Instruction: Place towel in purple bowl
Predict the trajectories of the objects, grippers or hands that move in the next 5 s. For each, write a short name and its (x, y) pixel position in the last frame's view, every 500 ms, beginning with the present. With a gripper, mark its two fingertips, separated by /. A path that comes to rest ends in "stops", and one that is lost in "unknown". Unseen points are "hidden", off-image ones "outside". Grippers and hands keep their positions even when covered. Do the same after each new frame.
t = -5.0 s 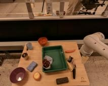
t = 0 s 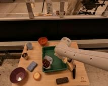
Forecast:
robot's right gripper: (65, 61)/(55, 53) (63, 60)/(52, 54) (62, 60)/(52, 55) (58, 58)/(55, 56) (58, 57)/(57, 56) (59, 56)/(58, 56) (59, 56)/(59, 55) (60, 55)/(60, 55) (61, 54)/(60, 54) (62, 54)/(61, 54) (63, 53)/(62, 53)

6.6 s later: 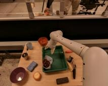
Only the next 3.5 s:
light gray towel: (48, 60) (48, 59) (48, 58) (48, 57) (47, 56) (47, 55) (47, 54) (47, 53)
robot's right gripper: (53, 53)/(44, 47) (52, 57)/(43, 52) (54, 61)/(45, 56) (53, 61)/(47, 57) (51, 59)/(50, 58) (50, 54)/(49, 54) (49, 51)/(49, 50) (48, 48)/(47, 48)

